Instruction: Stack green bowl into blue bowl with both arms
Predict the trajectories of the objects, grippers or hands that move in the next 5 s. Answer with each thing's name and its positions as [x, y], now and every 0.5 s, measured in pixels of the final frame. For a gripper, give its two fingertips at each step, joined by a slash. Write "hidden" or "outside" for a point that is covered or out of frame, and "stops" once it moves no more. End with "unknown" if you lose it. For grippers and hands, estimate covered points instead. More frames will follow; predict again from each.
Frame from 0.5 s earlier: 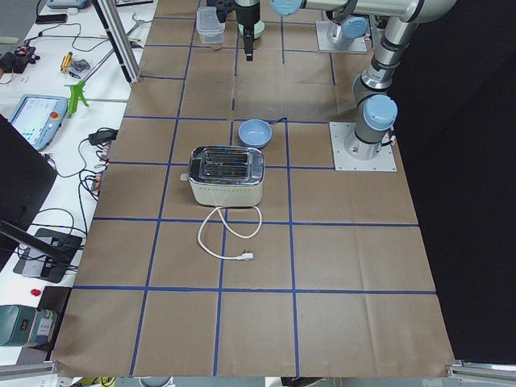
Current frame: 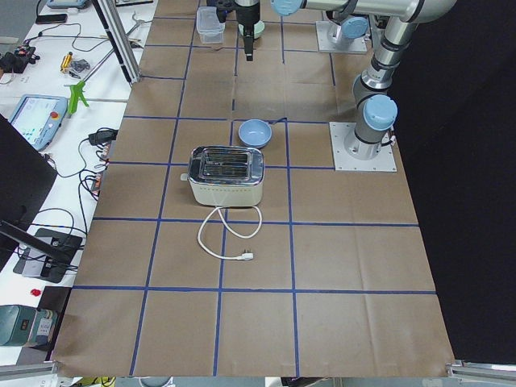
blue bowl: [255, 133] [255, 133] [255, 133] [255, 133] [255, 133] [253, 131] [245, 117] [237, 104] [229, 91] [231, 84] [233, 78]
right gripper: [249, 60]/[249, 57] [250, 65]/[249, 61] [250, 69]/[250, 64] [252, 79]/[251, 73] [255, 105]/[255, 100] [257, 125]/[257, 120] [248, 110]/[248, 106] [240, 96]/[240, 93] [232, 82]/[232, 79] [234, 74]/[234, 71] [235, 67]/[235, 63]
left gripper: outside outside outside outside outside [252, 26]/[252, 22] [250, 20]/[250, 16] [247, 14]/[247, 11] [245, 8]/[245, 6] stops

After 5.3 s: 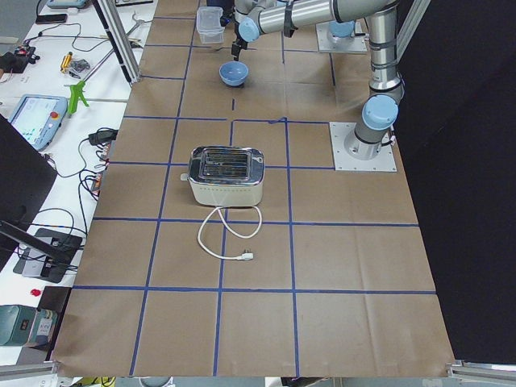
green bowl: hidden hidden [238, 14] [236, 29] [233, 45] [231, 62] [232, 67] stops
right gripper: [236, 61]/[236, 57] [241, 60]/[241, 55] [245, 58]/[245, 53] stops
left gripper: [241, 8]/[241, 6] [241, 8]/[241, 6] [240, 8]/[240, 6] [239, 22]/[239, 20] [237, 38]/[237, 35] [235, 53]/[235, 51] [235, 57]/[235, 53] [235, 56]/[235, 51] [240, 36]/[240, 32] [242, 29]/[242, 25] [244, 23]/[244, 19]

